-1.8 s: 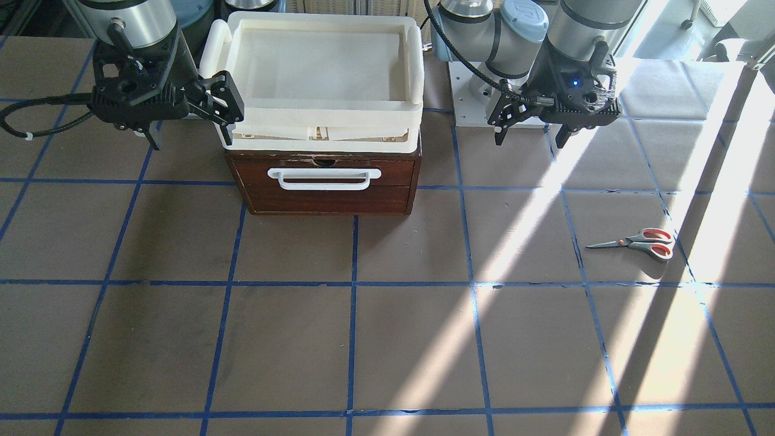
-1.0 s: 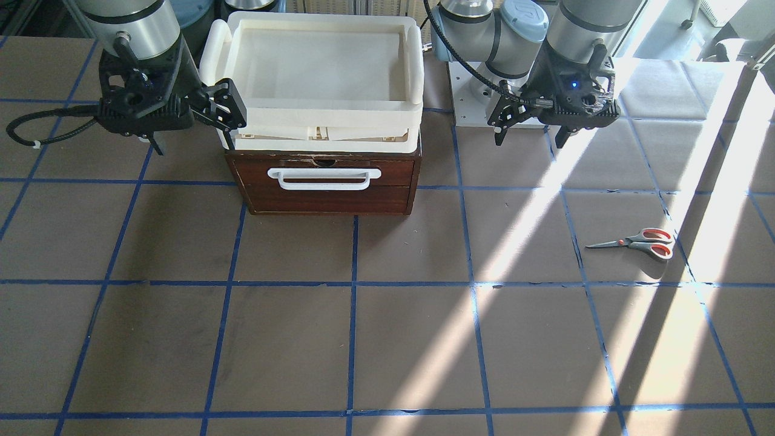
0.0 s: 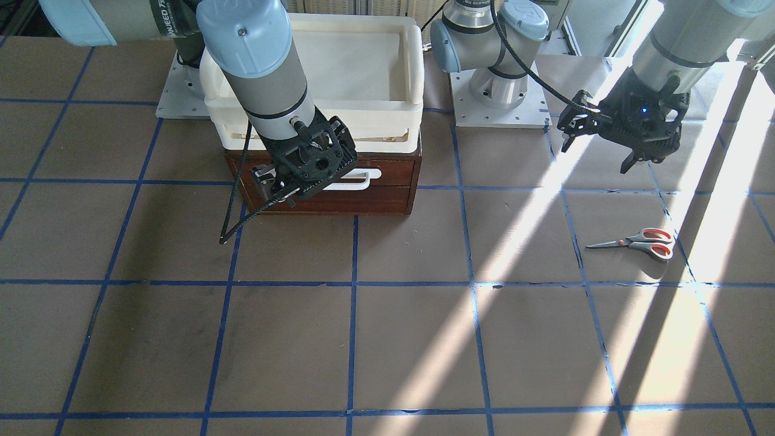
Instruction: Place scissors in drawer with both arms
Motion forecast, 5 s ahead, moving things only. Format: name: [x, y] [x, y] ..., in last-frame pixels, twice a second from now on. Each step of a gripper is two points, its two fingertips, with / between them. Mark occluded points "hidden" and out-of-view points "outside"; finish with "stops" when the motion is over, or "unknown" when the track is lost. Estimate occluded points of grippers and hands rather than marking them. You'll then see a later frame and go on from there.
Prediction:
wooden drawer with white handle: [325, 145] [325, 145] [325, 145] [325, 145] [325, 145] [325, 145] [325, 146] [325, 151] [325, 156] [324, 164] [322, 183]
robot's left gripper: [618, 169]/[564, 151] [654, 183]/[611, 151] [673, 199]/[639, 162] [668, 212]/[641, 174] [673, 230]/[651, 192] [666, 245]/[649, 207] [651, 252]/[640, 215] [636, 256]/[628, 219] [634, 253]/[626, 217] [630, 253]/[625, 219] [627, 249]/[624, 230]
robot's right gripper: [338, 173]/[291, 202] [331, 173]/[306, 218] [321, 176]/[317, 225] [320, 183]/[323, 232] [323, 179]/[327, 226] [322, 178]/[326, 224] [321, 177]/[325, 223] [319, 179]/[323, 222] [316, 194]/[319, 219] [317, 215]/[320, 237] [318, 240]/[321, 262]

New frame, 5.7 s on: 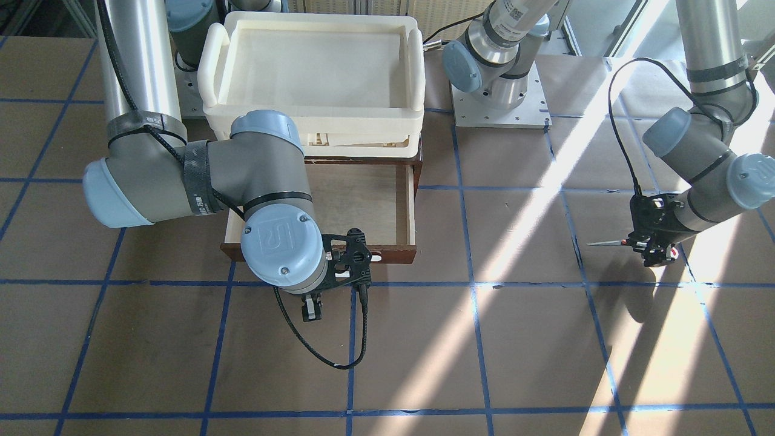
red and grey scissors: [642, 243] [645, 245] [647, 247] [625, 246] [561, 237] [472, 216] [417, 208] [382, 208] [359, 211] [358, 219] [357, 225]
robot's left gripper: [632, 252]/[630, 238] [651, 259]/[648, 244] [659, 263]/[656, 246] [621, 259]/[617, 242] [559, 251]/[554, 233] [468, 232]/[463, 214] [397, 206]/[392, 189] [367, 205]/[364, 189] [350, 222]/[347, 205] [352, 221]/[348, 201] [378, 216]/[357, 175]
robot's right gripper: [311, 271]/[314, 293] [312, 280]/[316, 303] [313, 282]/[317, 309] [299, 266]/[295, 321] [267, 200]/[229, 249] [251, 120]/[189, 144] [251, 94]/[187, 104] [251, 107]/[186, 108] [249, 111]/[183, 111] stops

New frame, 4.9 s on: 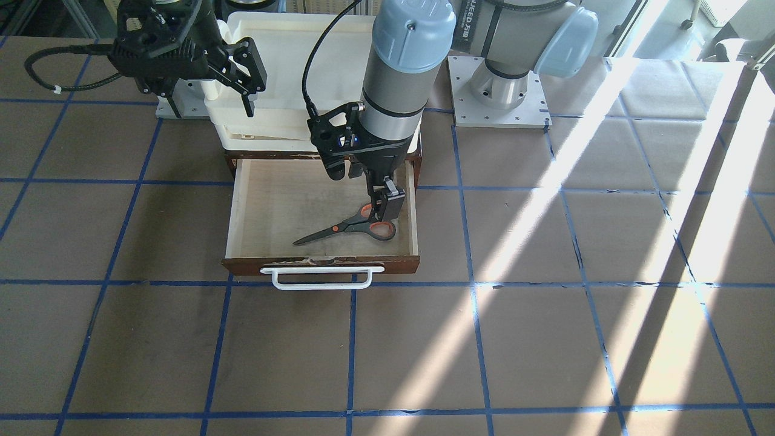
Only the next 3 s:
robot's left gripper: [372, 218]/[354, 178] [454, 190]/[405, 158] [538, 175]/[478, 159] [566, 164]/[506, 155] [577, 161]/[516, 156] stops
robot's right gripper: [250, 114]/[185, 114] [250, 118]/[184, 118] [249, 120]/[183, 121] [238, 126]/[171, 126] [228, 130]/[161, 128] stops

